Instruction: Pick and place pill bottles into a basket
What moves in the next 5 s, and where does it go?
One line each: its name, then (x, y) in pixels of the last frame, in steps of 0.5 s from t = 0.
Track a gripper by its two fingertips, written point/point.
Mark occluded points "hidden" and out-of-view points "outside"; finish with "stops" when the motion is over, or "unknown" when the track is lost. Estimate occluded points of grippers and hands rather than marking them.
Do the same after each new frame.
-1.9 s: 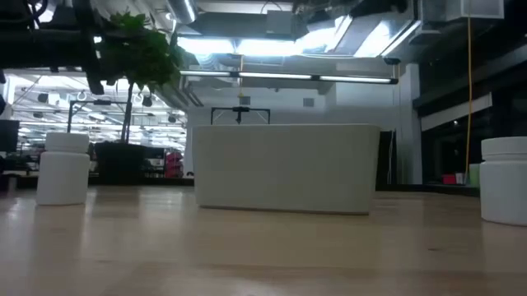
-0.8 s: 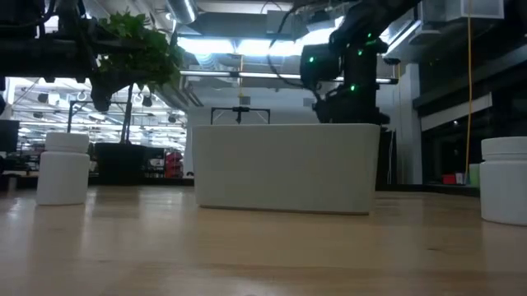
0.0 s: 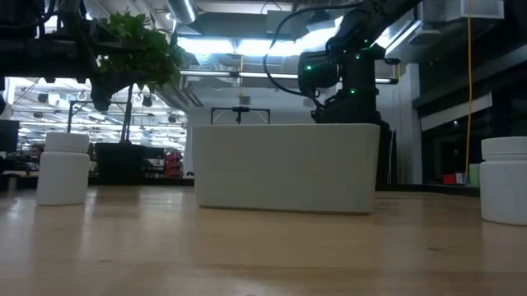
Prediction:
white rectangular basket: (286, 169) (286, 169) (286, 169) (286, 169) (290, 169) (299, 169) (299, 169) (303, 169) (309, 169) stops
white pill bottle: hidden (303, 91) (321, 72) hidden hidden hidden hidden hidden hidden hidden hidden
robot's left gripper: (150, 74)/(147, 51) (150, 74)/(147, 51) (149, 88)/(149, 69) stops
robot's right gripper: (354, 172)/(361, 172) (312, 105)/(318, 110) (335, 48)/(340, 59) (353, 117)/(357, 124) (346, 160)/(352, 165) (328, 143)/(335, 148) (331, 142)/(336, 147) (350, 142)/(354, 147) (380, 162)/(380, 165) (374, 164)/(375, 168) (335, 104)/(342, 115)

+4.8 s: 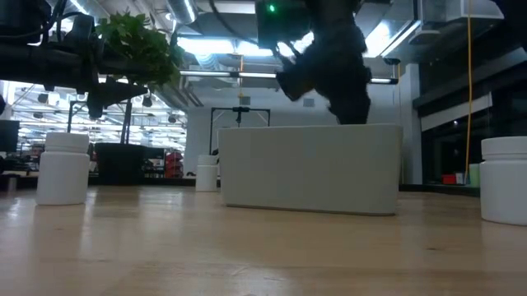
white rectangular basket: (310, 169) (310, 169) (310, 169) (310, 169) (310, 169) (310, 169) (310, 169) (310, 169) (310, 169) (299, 169) (292, 169)
white pill bottle: (207, 173) (207, 173) (207, 173) (207, 173) (207, 173) (207, 173) (252, 71) (282, 21) (266, 133) hidden hidden
robot's left gripper: (149, 90)/(150, 72) (150, 64)/(145, 40) (199, 65)/(203, 49) (203, 126)/(217, 119) (207, 164)/(220, 160) (207, 173)/(213, 172) (258, 77)/(261, 63) (283, 30)/(284, 12) (268, 137)/(270, 128) (261, 168)/(264, 167) (255, 142)/(263, 133)
robot's right gripper: (349, 139)/(355, 147) (304, 32)/(317, 33) (365, 23)/(381, 25) (370, 25)/(381, 29) (374, 21)/(384, 25) (373, 21)/(384, 26) (373, 21)/(383, 25) (371, 17)/(379, 20) stops

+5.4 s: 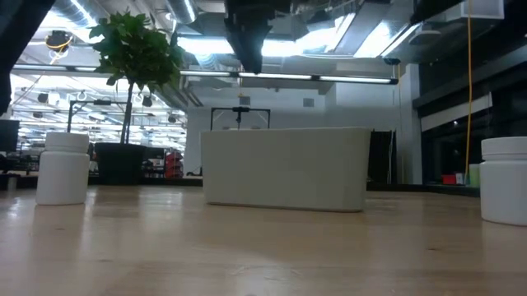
white pill bottle: (511, 181) (511, 181) (511, 181) (511, 181) (511, 181) (516, 181) (460, 101) (341, 58) (313, 105) (297, 120) (295, 135)
robot's left gripper: (249, 71)/(257, 74) (227, 49)/(237, 59) (233, 36)/(239, 46) (235, 36)/(241, 46) (236, 36)/(242, 46) (237, 36)/(242, 45) (235, 29)/(239, 42) outside/(213, 5) outside stops
robot's right gripper: (442, 5)/(413, 21) (459, 48)/(441, 74) (464, 75)/(488, 104) (467, 138)/(495, 144) (504, 159)/(520, 159) outside (482, 101)/(486, 107) (342, 47)/(347, 59) (322, 108)/(325, 115) (304, 116)/(305, 119) (314, 139)/(312, 140)

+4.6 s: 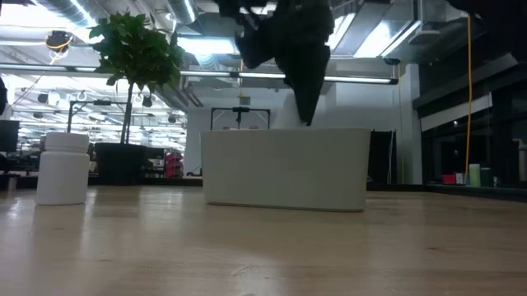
white pill bottle: (293, 120) (296, 139) (294, 146) hidden hidden hidden hidden hidden hidden hidden hidden
robot's left gripper: outside outside outside outside outside outside outside outside outside outside (188, 1)/(197, 1)
robot's right gripper: (306, 121)/(306, 124) (314, 140)/(312, 141) (314, 144)/(312, 145) (318, 162)/(315, 161) (318, 162)/(314, 162) (319, 162)/(314, 162) (319, 162)/(314, 162) (319, 162)/(313, 161) (320, 162)/(310, 160) (296, 135)/(288, 134) (320, 24)/(328, 23)

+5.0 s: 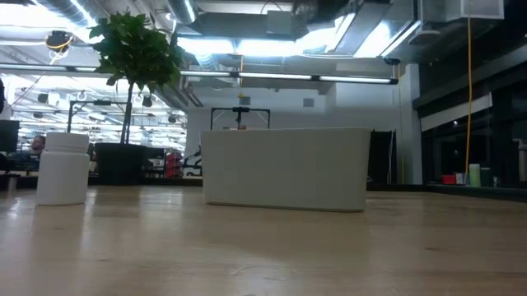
white pill bottle: (63, 169) (63, 169) (63, 169) (63, 169) (68, 173) (63, 181) (50, 183) (39, 183) (36, 183) (39, 183) (41, 183)
robot's left gripper: (188, 1)/(197, 1) (99, 69)/(81, 69) (93, 76)/(87, 52) (98, 97)/(108, 85) (51, 137)/(63, 137) (63, 139)/(77, 137) (66, 136)/(90, 138) (39, 144)/(95, 152) (88, 99)/(131, 110) (114, 55)/(55, 66) outside
robot's right gripper: (320, 24)/(328, 23) (385, 5)/(398, 12) (374, 6)/(381, 8) outside outside outside outside outside outside outside outside

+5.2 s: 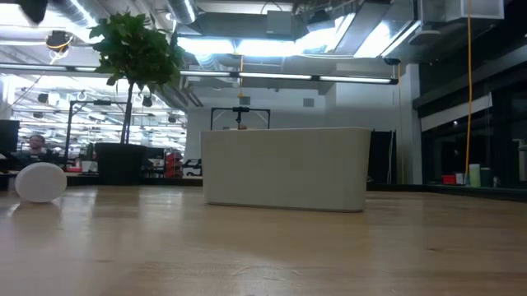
white pill bottle: (41, 183) (46, 183) (45, 183) (43, 183) (46, 183) (57, 183) (67, 183) (75, 183) (84, 183) (115, 171) (175, 123)
robot's left gripper: (29, 20)/outside outside (55, 124)/outside (69, 137)/outside (80, 146)/outside (92, 165)/(14, 160) (82, 184)/(11, 183) (96, 182)/(58, 181) (99, 188)/(57, 183) (112, 188)/(84, 186) (205, 91)/(194, 84)

